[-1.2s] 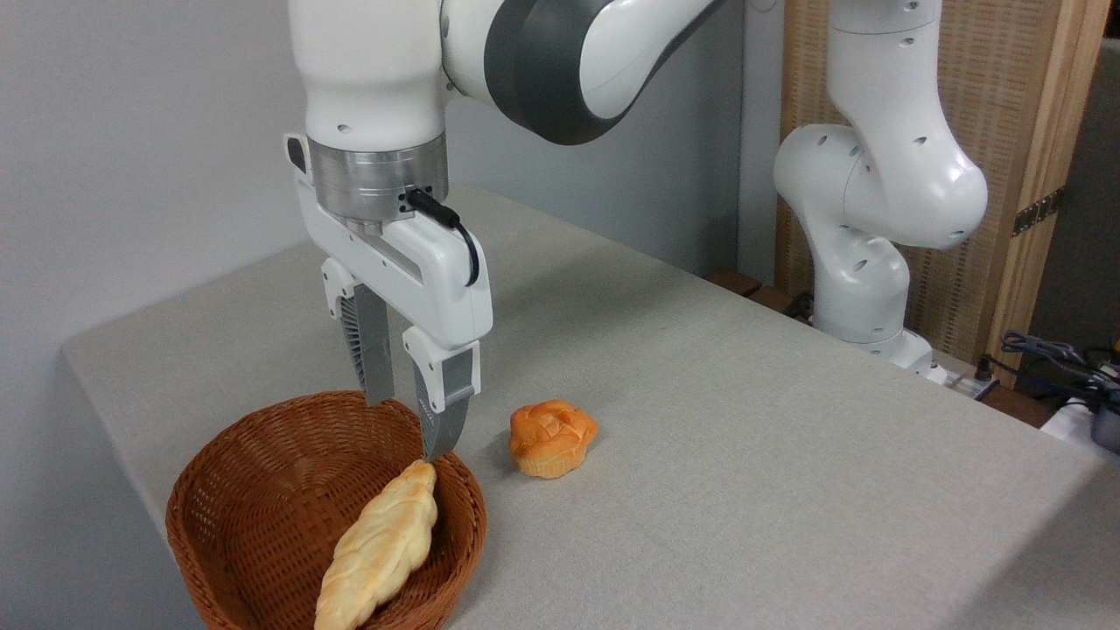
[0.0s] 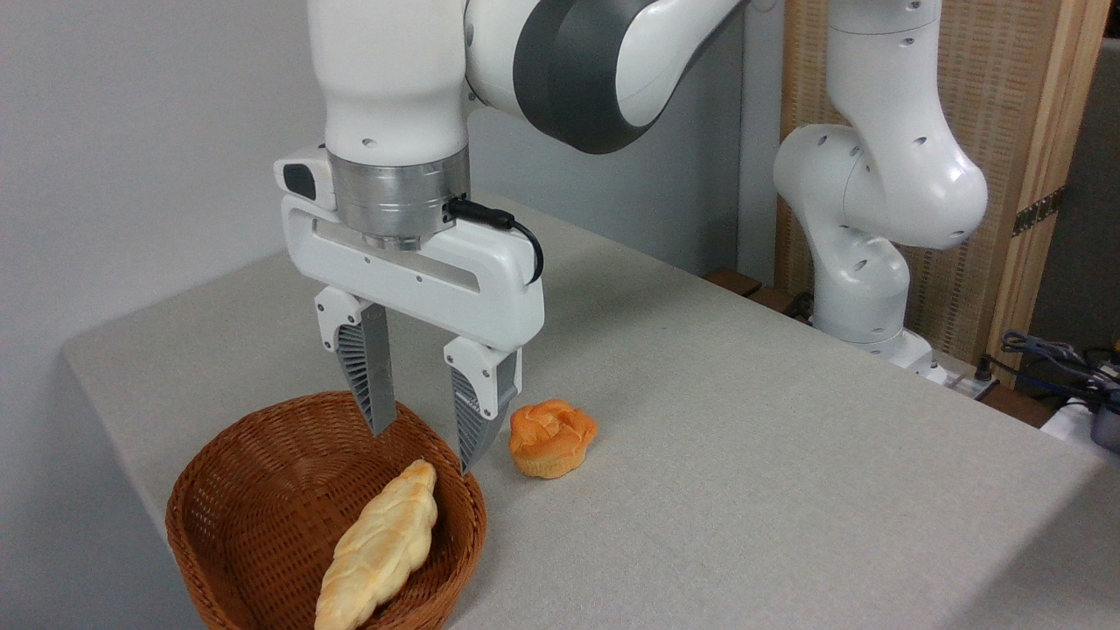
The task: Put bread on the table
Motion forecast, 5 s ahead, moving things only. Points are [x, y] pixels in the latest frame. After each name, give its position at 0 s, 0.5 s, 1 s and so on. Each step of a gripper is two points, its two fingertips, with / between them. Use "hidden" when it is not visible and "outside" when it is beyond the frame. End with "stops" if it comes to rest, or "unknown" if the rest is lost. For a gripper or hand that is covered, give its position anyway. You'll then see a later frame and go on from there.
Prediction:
long braided bread loaf: [378, 548] [378, 548] [378, 548] [378, 548] [375, 552] [372, 556] [353, 546] [359, 460] [459, 365] [534, 348] [598, 349]
robot gripper: [380, 434]/[465, 472] [361, 476]/[447, 511] [351, 507]/[436, 541] [355, 521]/[437, 554] [363, 525]/[428, 550] [372, 528]/[416, 542] [358, 514]/[393, 526] [366, 425]/[401, 439] [466, 338]/[494, 354] [529, 328]/[542, 347] [577, 336]/[573, 359]

